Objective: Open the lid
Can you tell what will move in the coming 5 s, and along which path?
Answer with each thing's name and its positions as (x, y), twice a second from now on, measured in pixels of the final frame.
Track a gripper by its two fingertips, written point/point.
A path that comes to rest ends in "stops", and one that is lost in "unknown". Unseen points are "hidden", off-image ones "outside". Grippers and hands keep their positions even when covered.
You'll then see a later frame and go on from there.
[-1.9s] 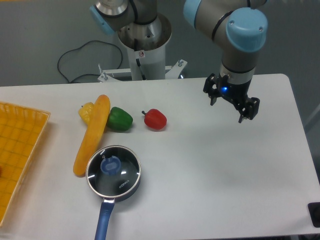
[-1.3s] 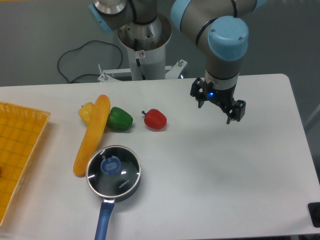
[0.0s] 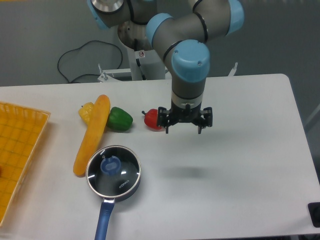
gripper: (197, 132)/(168, 131) (181, 138)/(152, 140) (161, 143)/(132, 144) (149, 145)/(120, 149) (141, 153)/(111, 159) (130, 161)/(100, 167) (122, 162)/(92, 167) (122, 161)/(92, 166) (123, 162)/(93, 166) stops

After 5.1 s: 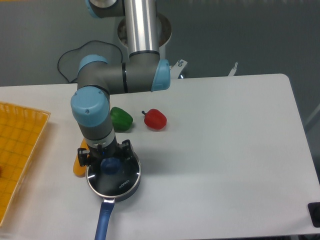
gripper: (124, 162)/(95, 168) (125, 162)/(97, 168) (125, 163)/(97, 169) (125, 163)/(97, 169) (125, 164)/(98, 170) (126, 164)/(98, 170) (125, 165)/(99, 171) (123, 166)/(100, 171) (123, 168)/(102, 172) stops

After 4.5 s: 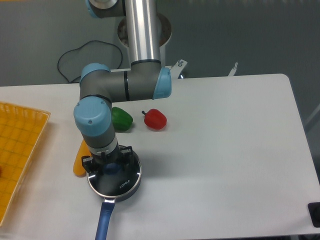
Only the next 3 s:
glass lid with blue knob: (114, 171) (115, 169) (115, 168) (119, 166) (130, 165) (147, 165) (158, 164)
gripper: (122, 168)/(104, 173) (121, 169)/(104, 173) (121, 168)/(104, 171) (126, 164)/(108, 165) (136, 165)/(119, 163) (153, 166)/(137, 161) (170, 165)/(156, 158)

